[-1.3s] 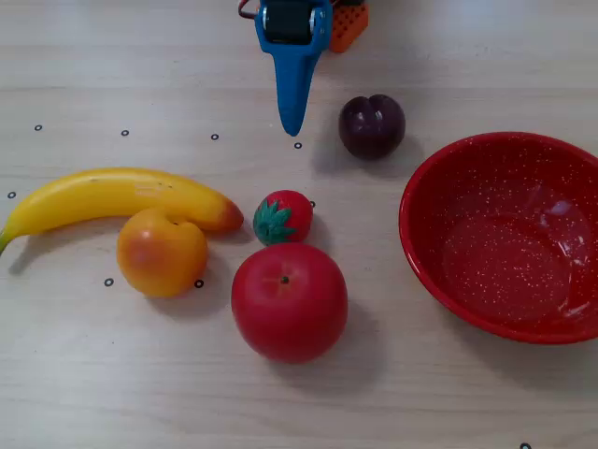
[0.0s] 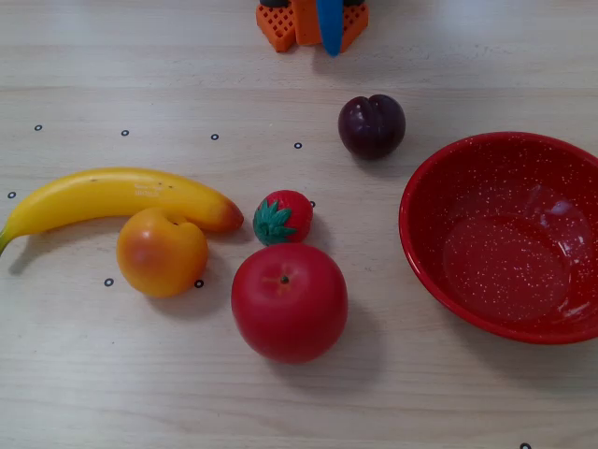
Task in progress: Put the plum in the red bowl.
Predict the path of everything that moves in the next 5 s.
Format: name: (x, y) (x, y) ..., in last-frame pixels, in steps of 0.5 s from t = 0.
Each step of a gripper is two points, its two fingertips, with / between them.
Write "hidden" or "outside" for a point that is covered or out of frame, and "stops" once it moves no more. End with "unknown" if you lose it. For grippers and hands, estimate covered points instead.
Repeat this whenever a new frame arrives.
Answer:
dark purple plum: (372, 127) (372, 127) (372, 127) (372, 127) (373, 133) (370, 140) (368, 146) (368, 146) (371, 124) (451, 65) (509, 118)
blue robot gripper: (334, 54)/(332, 49) (346, 43)/(344, 13) (363, 91)/(363, 28) (382, 141)/(380, 69) (375, 171)/(375, 98) (371, 185)/(371, 116) (373, 187)/(371, 124) (373, 185)/(370, 125) (375, 165)/(373, 106) (469, 101)/(446, 50) (548, 141)/(503, 85)

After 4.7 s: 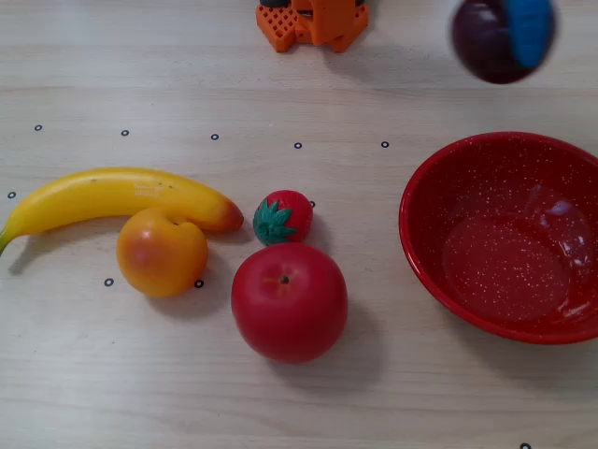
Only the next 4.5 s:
dark purple plum: (503, 36) (514, 174) (491, 227) (478, 231) (471, 229) stops
blue robot gripper: (530, 65)/(493, 21) (560, 191)/(509, 128) (557, 179)/(518, 125) (468, 96)/(458, 67) (367, 68)/(362, 59) (343, 95)/(340, 86) (319, 121)/(318, 114) (305, 137)/(305, 130) stops

